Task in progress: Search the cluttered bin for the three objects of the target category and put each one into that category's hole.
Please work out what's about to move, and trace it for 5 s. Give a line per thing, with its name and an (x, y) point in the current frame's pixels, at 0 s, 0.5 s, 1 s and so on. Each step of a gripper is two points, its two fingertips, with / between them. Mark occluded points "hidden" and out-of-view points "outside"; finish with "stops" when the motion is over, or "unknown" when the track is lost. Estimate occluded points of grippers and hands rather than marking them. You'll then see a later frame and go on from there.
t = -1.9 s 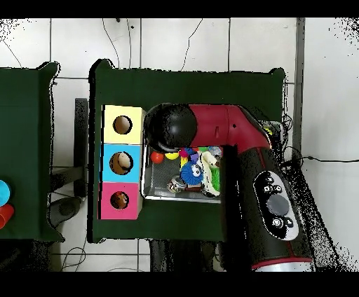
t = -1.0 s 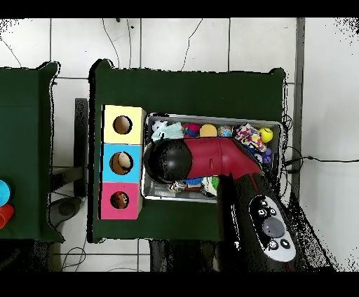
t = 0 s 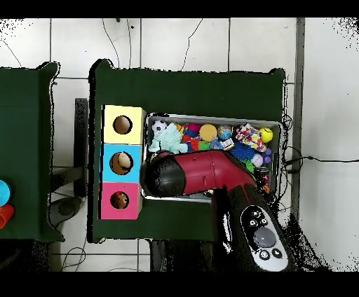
robot gripper: (162, 166)/(166, 166) (161, 166)/(167, 166) (162, 165)/(175, 163) (183, 167)/(188, 154) (205, 163)/(208, 148) (214, 155)/(217, 140) (213, 144)/(217, 128) (213, 135)/(216, 119) (221, 125)/(225, 110) (227, 122)/(231, 106) (231, 119)/(234, 103)

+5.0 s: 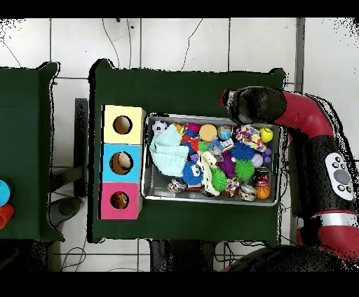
robot gripper: (231, 119)/(234, 103) (224, 116)/(227, 100) (216, 112)/(219, 96) (216, 107)/(219, 92) (223, 100)/(226, 84) (227, 98)/(229, 82) (221, 99)/(221, 83) (208, 99)/(208, 83) (200, 96)/(200, 80) (204, 96)/(204, 80) (221, 93)/(221, 76)

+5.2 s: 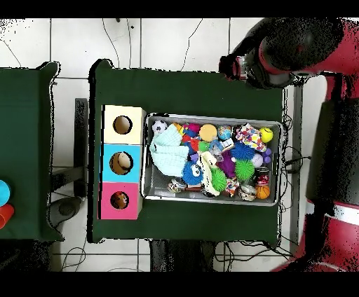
robot gripper: (229, 91)/(230, 74) (240, 88)/(241, 71) (239, 97)/(240, 80) (227, 93)/(228, 76) (218, 92)/(219, 76) (224, 107)/(225, 90) (231, 124)/(232, 108) (235, 138)/(236, 123) (227, 153)/(229, 137) (219, 166)/(221, 150) (214, 162)/(217, 146)

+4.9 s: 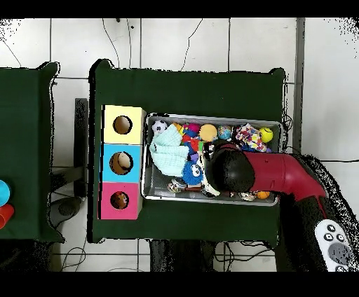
robot gripper: (215, 165)/(217, 149) (213, 150)/(215, 134) (216, 130)/(218, 114) (204, 109)/(205, 94) (202, 96)/(203, 81) (210, 92)/(211, 76) (217, 90)/(218, 74) (224, 89)/(225, 73) (235, 91)/(236, 76) (235, 91)/(236, 76) (225, 88)/(226, 73)

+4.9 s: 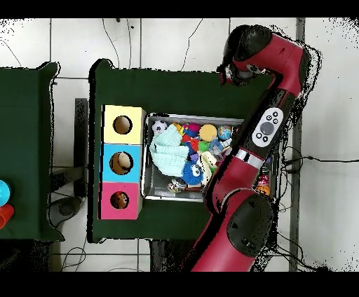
robot gripper: (229, 90)/(230, 75) (214, 84)/(215, 68) (215, 91)/(217, 75) (229, 107)/(232, 91) (232, 115)/(234, 100) (232, 125)/(234, 109) (233, 131)/(236, 115) (230, 131)/(233, 115) (228, 127)/(231, 112) (230, 123)/(234, 107) (230, 121)/(234, 105)

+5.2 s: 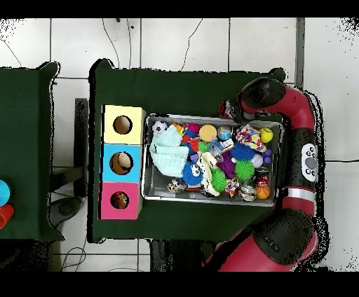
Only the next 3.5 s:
robot gripper: (229, 122)/(232, 106) (228, 121)/(231, 105) (219, 118)/(223, 102) (209, 112)/(212, 97) (210, 108)/(213, 93) (217, 110)/(220, 95) (223, 121)/(225, 105) (223, 128)/(224, 112)

